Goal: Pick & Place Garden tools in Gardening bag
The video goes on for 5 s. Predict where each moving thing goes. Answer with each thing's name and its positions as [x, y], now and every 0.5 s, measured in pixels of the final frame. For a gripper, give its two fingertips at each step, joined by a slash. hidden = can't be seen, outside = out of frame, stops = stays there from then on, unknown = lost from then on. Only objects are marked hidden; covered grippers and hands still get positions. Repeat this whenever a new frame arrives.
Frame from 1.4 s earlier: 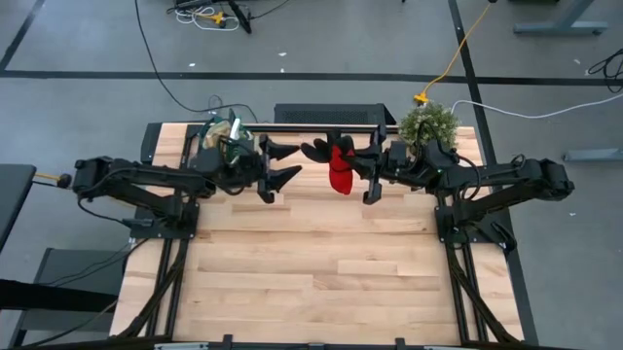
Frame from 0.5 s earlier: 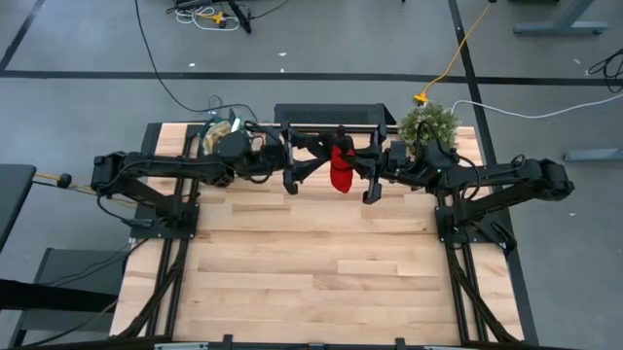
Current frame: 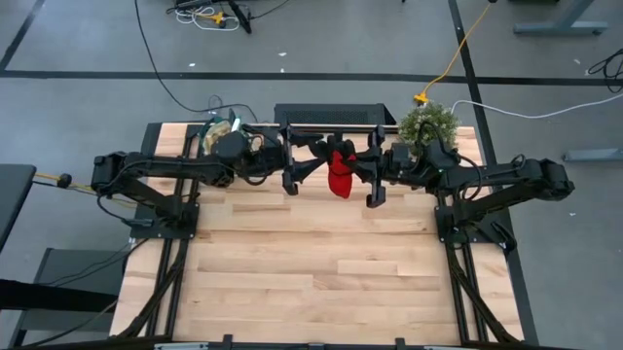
robot's left gripper: [323, 136]/[326, 158] [325, 143]/[326, 166] [325, 144]/[326, 166] [326, 145]/[326, 167] [329, 150]/[330, 171] [333, 152]/[333, 173] [335, 154]/[336, 174] [347, 159]/[347, 179] [348, 163]/[347, 177] [347, 167]/[347, 174] [347, 168]/[347, 172]

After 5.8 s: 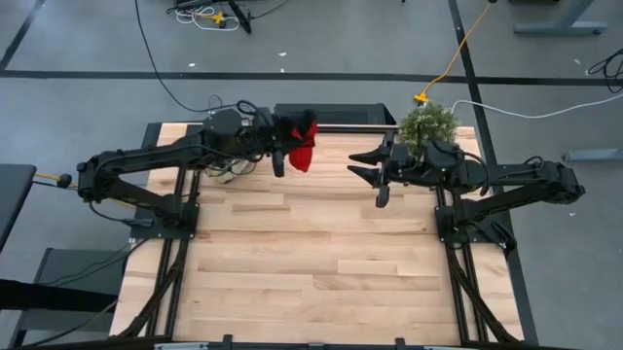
red and black gardening glove: [301, 139] [271, 147] [250, 140] [229, 134] [216, 131] [216, 133] [218, 136] stops
robot's left gripper: [308, 134]/[309, 138] [277, 142]/[279, 145] [249, 132]/[252, 134] [222, 125]/[225, 126] [211, 127]/[214, 129] [214, 131]/[218, 132] [216, 133]/[220, 134] [212, 137]/[219, 140] [208, 136]/[223, 140] [219, 131]/[232, 135] [247, 132]/[253, 135]

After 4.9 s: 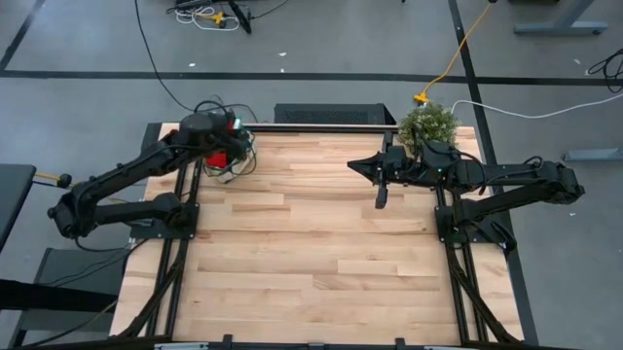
robot's left gripper: [240, 132]/[248, 136] [263, 139]/[265, 141] [267, 145]/[267, 145] stops
robot's right gripper: [347, 164]/[347, 164] [355, 162]/[355, 162] [372, 170]/[372, 170] [374, 171]/[374, 171] [375, 170]/[375, 169] [373, 173]/[373, 172] [377, 194]/[377, 193] [382, 202]/[381, 201] [386, 207]/[386, 206] stops

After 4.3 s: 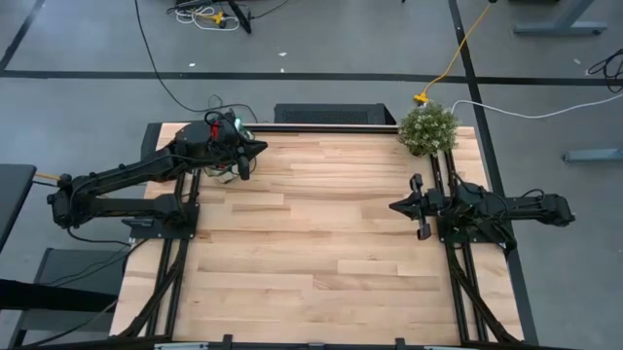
robot's left gripper: [267, 144]/[267, 146] [267, 144]/[267, 146] [267, 144]/[267, 146] [267, 144]/[267, 146] [267, 144]/[267, 146] [269, 148]/[269, 149] [265, 180]/[265, 182] [258, 177]/[258, 179] [251, 175]/[251, 177] [243, 184]/[242, 186] [238, 190]/[237, 192]

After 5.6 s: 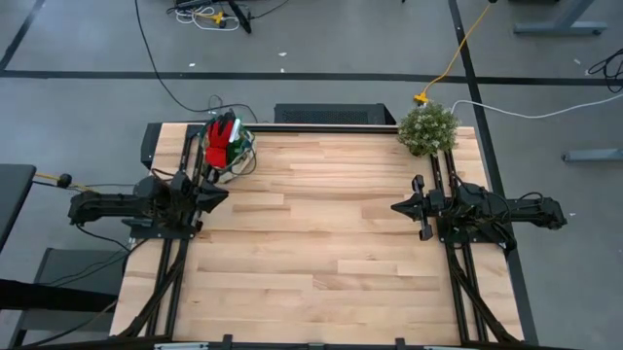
robot's left gripper: [230, 193]/[229, 195] [237, 198]/[236, 200] [243, 207]/[243, 209] stops

